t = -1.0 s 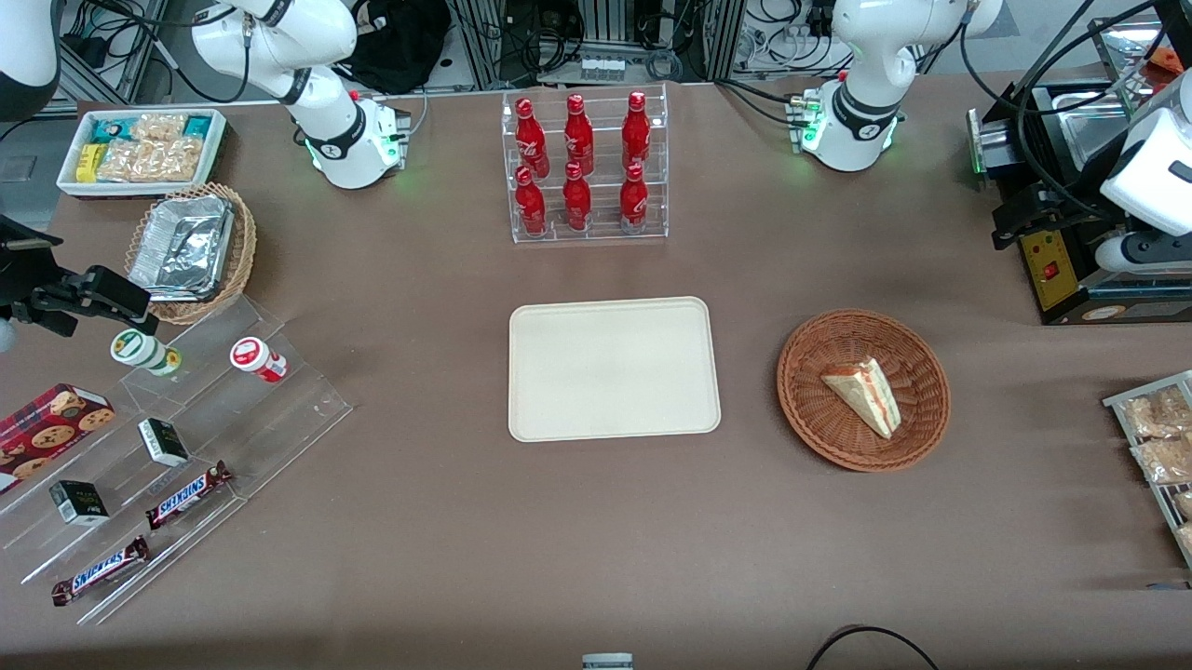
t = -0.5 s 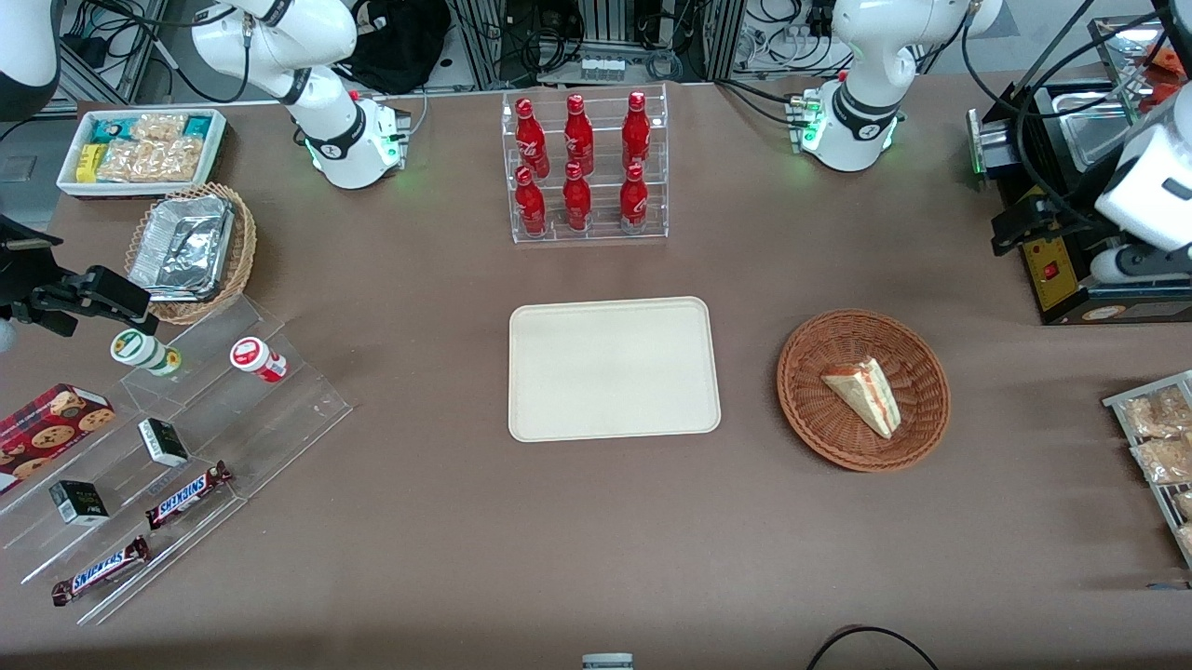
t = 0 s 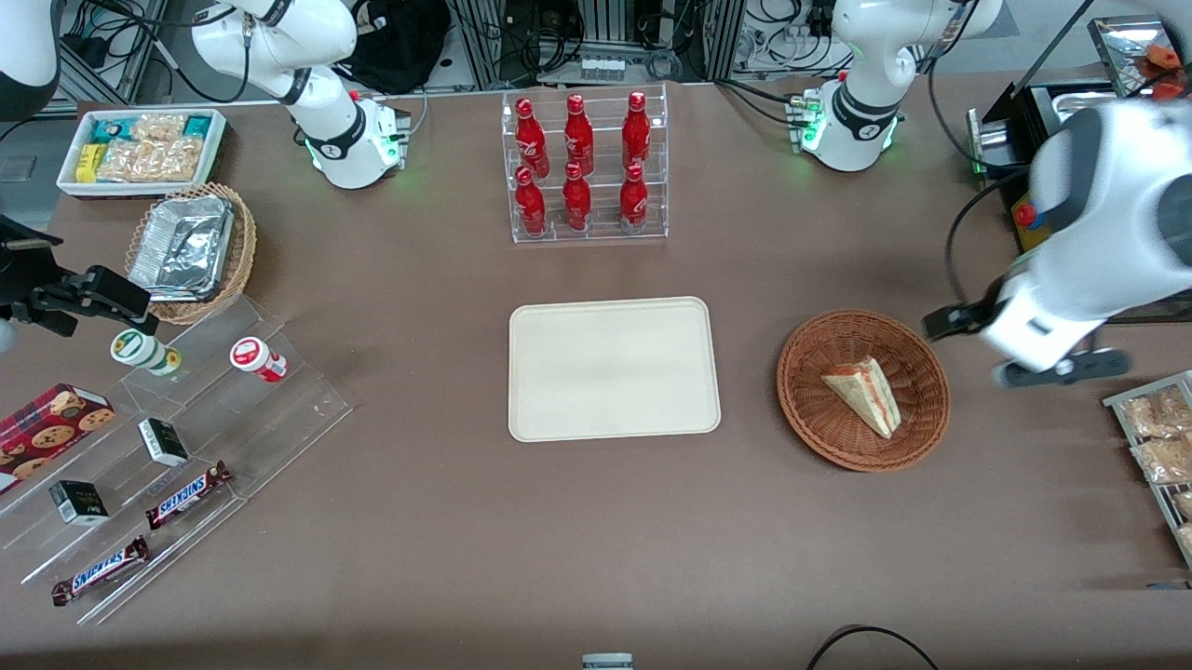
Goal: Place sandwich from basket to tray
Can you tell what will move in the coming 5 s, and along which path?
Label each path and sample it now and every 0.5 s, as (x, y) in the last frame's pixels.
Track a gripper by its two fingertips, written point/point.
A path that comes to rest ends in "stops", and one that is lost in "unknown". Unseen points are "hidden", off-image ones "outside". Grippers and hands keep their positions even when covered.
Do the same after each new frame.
triangular sandwich: (864, 395) (864, 395) (864, 395) (868, 395) (877, 395) (826, 392) (735, 387) (649, 377) (626, 377) (609, 361) (609, 359)
gripper: (935, 333)/(1002, 324) (878, 375)/(927, 349) (855, 389)/(890, 355) (841, 393)/(873, 363) (864, 384)/(874, 376) (834, 372)/(842, 367) (716, 343)/(724, 341) (643, 346)/(651, 345) (624, 349)/(632, 349) (606, 334)/(614, 333) (607, 335)/(618, 335)

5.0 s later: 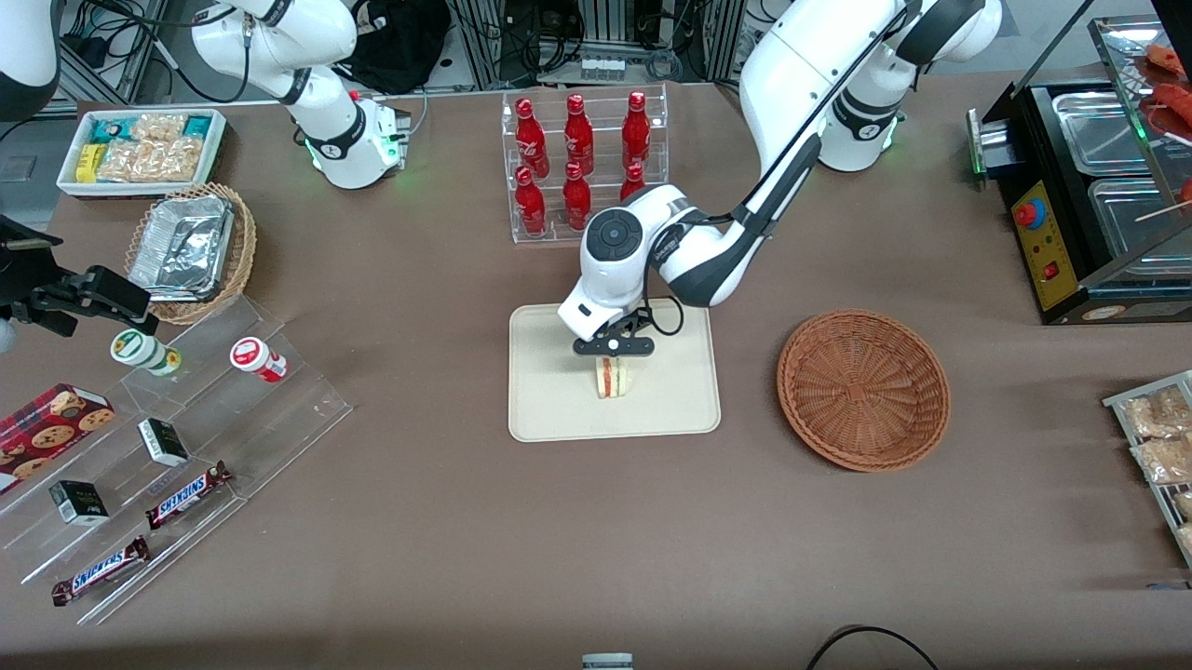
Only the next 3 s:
gripper: (607, 335)/(618, 335) (592, 334)/(634, 329) (652, 319)/(709, 297) (811, 278)/(872, 246) (949, 217)/(1025, 197) (1015, 215)/(1100, 208) (1015, 214)/(1099, 209)

